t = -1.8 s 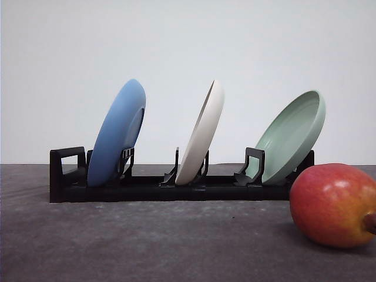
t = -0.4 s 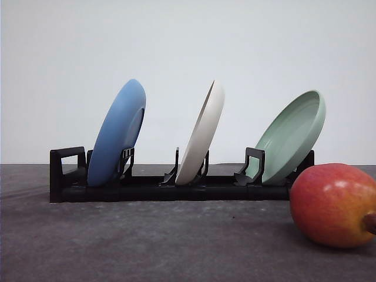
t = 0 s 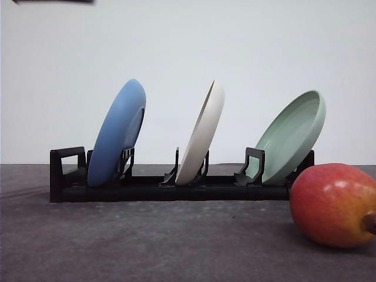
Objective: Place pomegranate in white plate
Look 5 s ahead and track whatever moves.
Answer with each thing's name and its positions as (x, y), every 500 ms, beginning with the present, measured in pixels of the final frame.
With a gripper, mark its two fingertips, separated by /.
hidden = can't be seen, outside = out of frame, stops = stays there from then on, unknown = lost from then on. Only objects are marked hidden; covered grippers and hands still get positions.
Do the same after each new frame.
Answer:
white plate: (200, 133) (200, 133) (200, 133) (200, 133) (202, 113) (198, 58) (147, 35) (119, 127) (115, 208) (115, 232) (115, 236)
robot's left gripper: outside (185, 63)/(215, 38) (216, 109)/(248, 94) (231, 119)/(237, 116) (234, 114)/(234, 114) (244, 2)/(244, 2) outside (192, 99)/(192, 99) (193, 280)/(193, 280) (176, 253)/outside (131, 94)/(178, 90)
robot's right gripper: outside outside outside outside outside outside outside outside outside outside outside/(350, 26)

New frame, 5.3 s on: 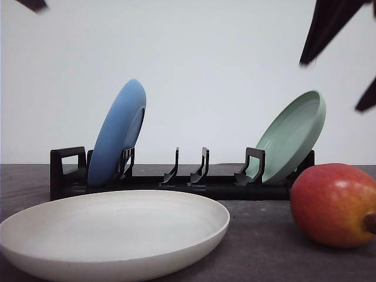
red pomegranate: (335, 206) (335, 206) (337, 206) (245, 164) (138, 168) (134, 197) stops
robot's left gripper: (49, 12)/outside outside outside outside outside outside outside outside outside outside outside
robot's right gripper: (303, 73)/(348, 109) (303, 189)/(358, 206) (308, 229)/(347, 237) (196, 148)/(231, 161) (90, 204)/(135, 208) (91, 231)/(138, 231) (92, 223)/(157, 224) outside/(256, 16) outside outside outside

